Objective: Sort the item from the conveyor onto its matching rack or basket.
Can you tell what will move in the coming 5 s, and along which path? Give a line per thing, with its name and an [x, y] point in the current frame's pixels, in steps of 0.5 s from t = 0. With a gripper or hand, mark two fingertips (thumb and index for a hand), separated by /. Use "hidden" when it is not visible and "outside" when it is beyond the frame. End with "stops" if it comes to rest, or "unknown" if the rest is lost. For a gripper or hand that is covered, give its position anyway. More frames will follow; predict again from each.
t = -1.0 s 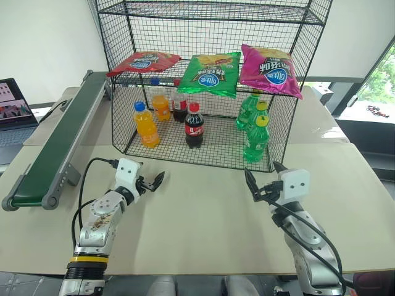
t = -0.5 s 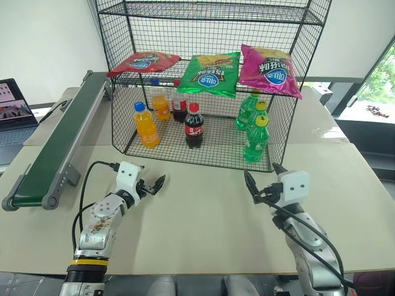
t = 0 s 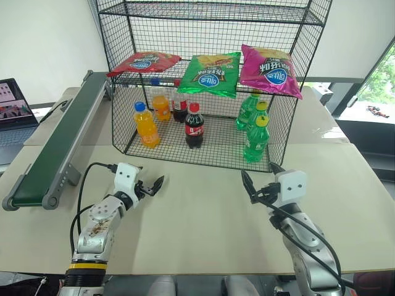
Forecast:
red chip bag: [144, 63] [128, 60] [55, 62] [86, 85] [78, 100] [69, 117] [53, 138] [38, 163] [34, 152] [30, 140] [94, 53]
left gripper: [143, 167]/[164, 176] [143, 165]/[165, 173] [144, 164]/[165, 172] [128, 170]/[148, 178] [62, 176]/[76, 191] [1, 190]/[12, 211] [1, 192]/[15, 213] [8, 194]/[19, 213] [15, 159]/[23, 177] [23, 124]/[28, 140] [88, 30]/[90, 42]
right gripper: [241, 170]/[270, 162] [242, 170]/[271, 163] [244, 170]/[272, 164] [238, 172]/[264, 162] [210, 177]/[225, 154] [181, 180]/[186, 144] [178, 179]/[182, 143] [180, 181]/[181, 143] [180, 166]/[187, 130] [180, 150]/[192, 117] [194, 117]/[217, 91]
human hand: outside [113, 59]/[115, 65] [41, 54]/[39, 51] [74, 85]/[79, 91] outside outside outside outside outside outside outside

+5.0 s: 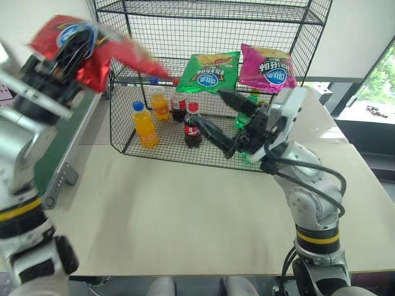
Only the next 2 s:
red chip bag: [94, 53] [140, 52] [139, 72] [140, 69] [141, 65]
left gripper: [88, 30]/[90, 42] [143, 33]/[144, 44] [136, 68]/[138, 78] [138, 70]/[138, 86] [139, 69]/[137, 92]
right gripper: [194, 117]/[217, 91] [207, 97]/[241, 75] [203, 100]/[238, 77] [201, 113]/[233, 92] [202, 126]/[233, 107]

